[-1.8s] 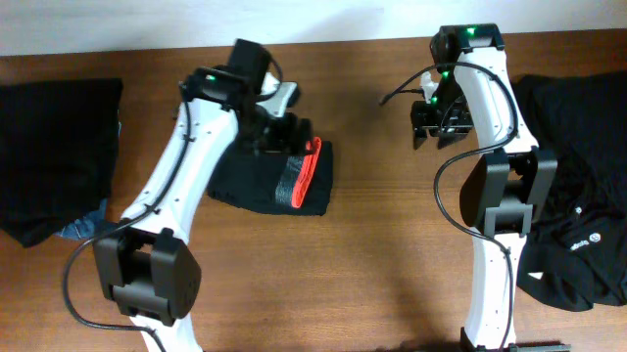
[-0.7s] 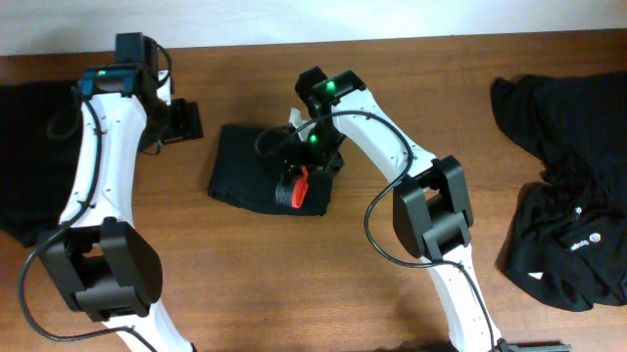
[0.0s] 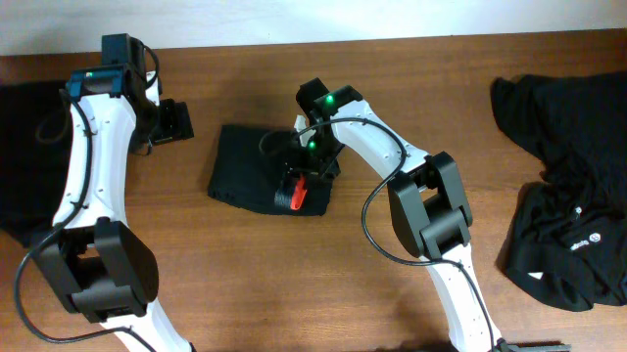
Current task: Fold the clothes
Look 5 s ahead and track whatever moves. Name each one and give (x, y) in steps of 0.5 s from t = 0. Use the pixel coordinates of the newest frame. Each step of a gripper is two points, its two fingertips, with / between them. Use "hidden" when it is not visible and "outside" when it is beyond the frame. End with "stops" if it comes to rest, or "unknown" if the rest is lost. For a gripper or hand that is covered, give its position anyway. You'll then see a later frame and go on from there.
folded black shorts with red and grey waistband: (271, 170) (278, 171) (309, 168) (344, 161) (385, 149) (412, 148) (418, 151) (418, 151) (417, 151) (369, 159) (322, 169)
robot's left gripper: (145, 144)/(187, 133) (143, 144)/(188, 133) (143, 145)/(188, 133) (143, 145)/(188, 133) (144, 145)/(188, 134) (144, 148)/(188, 136) (144, 148)/(188, 137) (144, 148)/(188, 137) (144, 148)/(188, 137) (146, 149)/(193, 136) (189, 169)/(228, 153)
robot's right gripper: (285, 185)/(302, 186) (303, 182)/(303, 182) (345, 166)/(345, 166) (382, 151)/(383, 151) (425, 128)/(425, 128) (463, 153)/(484, 154) (462, 143)/(494, 149) (452, 131)/(489, 143) (442, 148)/(469, 157) (402, 155)/(404, 155) (316, 156)/(319, 156)

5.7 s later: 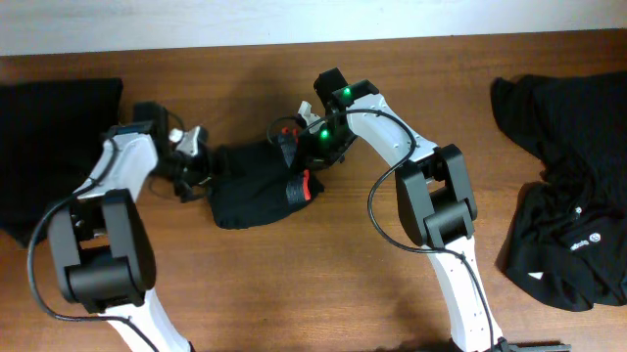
folded black shorts with red and grey waistband: (261, 182) (261, 182) (261, 182) (244, 171) (163, 118) (96, 85) (68, 101) (59, 121) (57, 129) stops
robot's left gripper: (214, 189)/(244, 170) (200, 198)/(229, 174) (219, 197)/(236, 181) (229, 189)/(231, 188) (132, 99)/(135, 98) (64, 72)/(68, 71) (13, 105)/(16, 103) outside/(1, 133) (5, 152)/(39, 125) (121, 93)/(173, 88) (118, 111)/(179, 109)
robot's right gripper: (293, 170)/(296, 170) (293, 169)/(295, 170) (292, 169)/(295, 170) (291, 169)/(297, 170) (325, 156)/(336, 160) (324, 157)/(335, 161) (324, 157)/(335, 162) (325, 159)/(336, 163) (338, 160)/(351, 162) (408, 80)/(455, 79) (444, 90)/(500, 89)

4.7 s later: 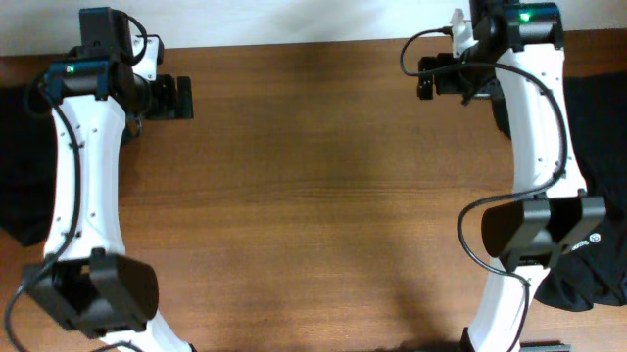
robot's left gripper: (138, 107)/(189, 103) (116, 141)/(179, 140) (127, 218)/(189, 218) (127, 218)/(190, 218) (127, 218)/(190, 218) (127, 218)/(190, 218) (127, 218)/(190, 219) (127, 218)/(190, 218) (130, 222)/(192, 222) (154, 218)/(211, 221) (158, 224)/(212, 227)
robot's right gripper: (420, 93)/(468, 93) (470, 90)/(535, 89) (467, 184)/(530, 183) (446, 232)/(499, 232) (441, 206)/(493, 204) (441, 207)/(496, 200) (433, 215)/(486, 206) stops

